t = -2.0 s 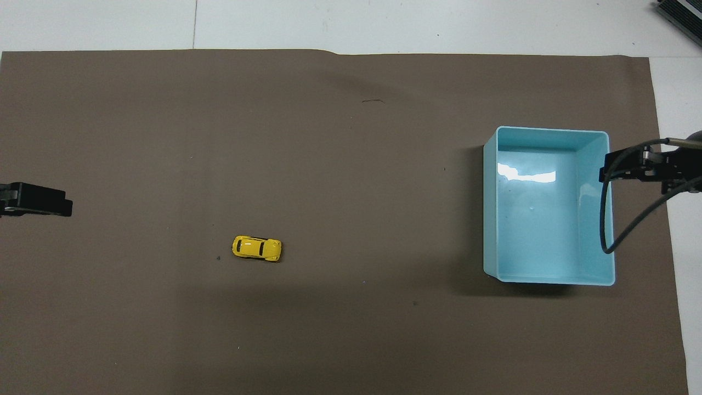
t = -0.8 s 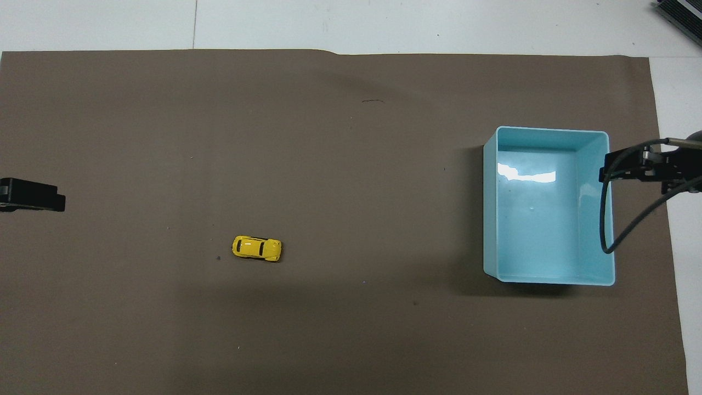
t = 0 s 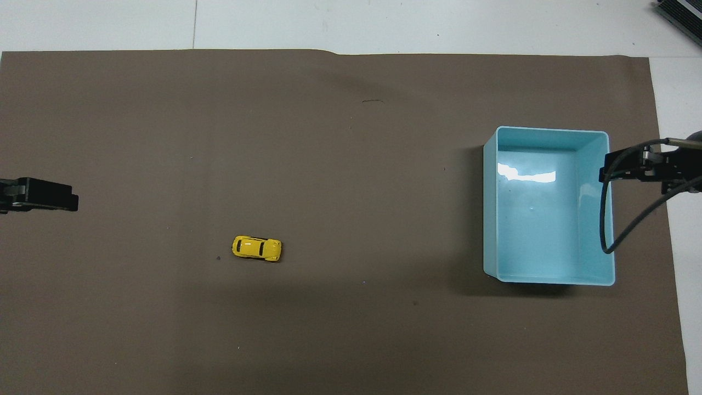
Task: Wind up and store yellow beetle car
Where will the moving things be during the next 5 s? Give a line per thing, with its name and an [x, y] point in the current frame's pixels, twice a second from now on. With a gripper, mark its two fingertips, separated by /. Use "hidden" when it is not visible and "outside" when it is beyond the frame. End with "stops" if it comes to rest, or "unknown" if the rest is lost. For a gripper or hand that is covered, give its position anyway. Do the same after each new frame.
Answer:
yellow beetle toy car: [257, 248] [257, 248] [257, 248] [257, 248] [257, 248] [257, 248] [257, 248] [257, 248] [256, 247] [244, 242] [224, 239]
robot's left gripper: [69, 201]/[2, 205] [49, 182]/outside [46, 169]/outside [99, 170]/[64, 216] [151, 180]/[143, 230] [209, 205]/[204, 251] [256, 225]/[256, 266] [257, 224]/[257, 264] [258, 233]/[259, 256] [247, 231]/[249, 249] [225, 229]/[229, 247]

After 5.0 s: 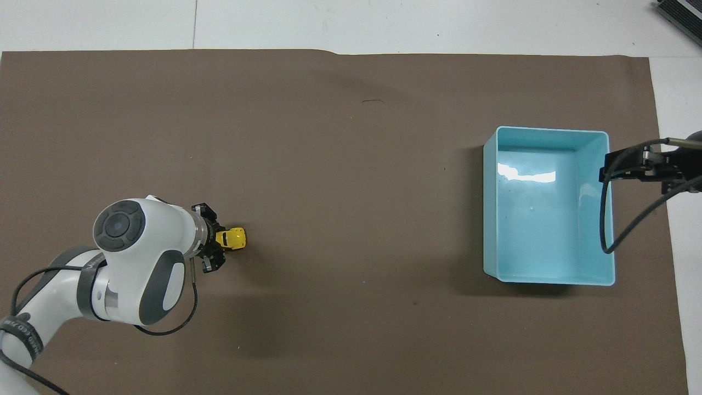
yellow beetle toy car: [222, 239] [204, 237] [205, 237] [244, 235] [342, 231] [447, 225] [454, 226] stops
robot's left gripper: [222, 229]/[226, 247] [202, 227]/[206, 245] [202, 227]/[206, 245] [179, 196]/[187, 235] [178, 193]/[186, 232] [178, 193]/[186, 232] [178, 193]/[186, 232] [171, 180]/[180, 221] [147, 136]/[157, 183] [120, 106]/[117, 159] [104, 79]/[82, 131]
robot's right gripper: [664, 186]/[605, 175] [664, 186]/[605, 175] [664, 186]/[605, 175] [664, 186]/[605, 175] [662, 187]/[603, 176] [651, 195]/[594, 185] [615, 197]/[561, 181] [555, 203]/[511, 173] [509, 213]/[482, 171] [475, 219]/[466, 175] [453, 233]/[451, 193]

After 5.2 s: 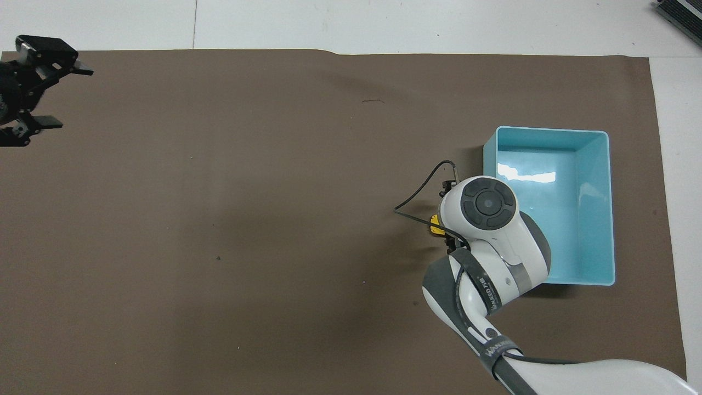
yellow beetle toy car: [454, 226] [454, 226] hidden hidden [448, 202] [470, 199] [516, 200] [554, 206] [554, 213] [542, 223] [534, 228]
robot's left gripper: [82, 68]/[55, 118] [78, 99]/[28, 125] [85, 153]/[27, 169] [80, 174]/[20, 181] [81, 187]/[21, 189] [81, 186]/[21, 187] [67, 187]/[4, 186] [65, 194]/[1, 193] stops
robot's right gripper: [450, 238]/[447, 199] [448, 242]/[445, 206] [454, 234]/[452, 213] [438, 222]/[434, 200] [450, 213]/[442, 189] [472, 211]/[456, 190] [519, 211]/[497, 196] [566, 213]/[540, 205] [565, 218]/[541, 218] [549, 229]/[527, 230] [559, 225]/[521, 227]

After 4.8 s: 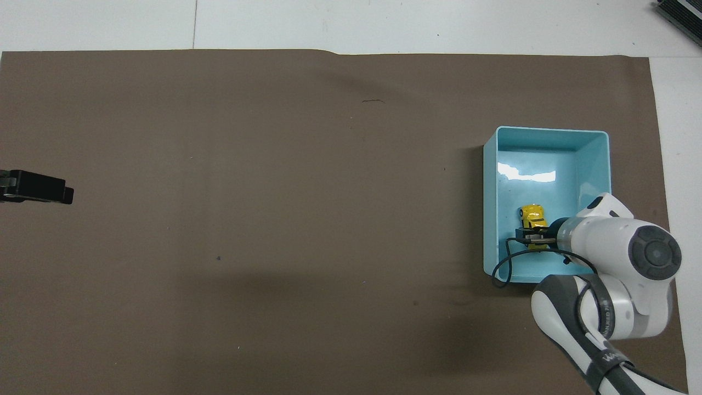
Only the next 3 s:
robot's right gripper: [550, 230]/[522, 231] [584, 215]/[540, 217] [643, 199]/[588, 200] [683, 201]/[619, 198] stops

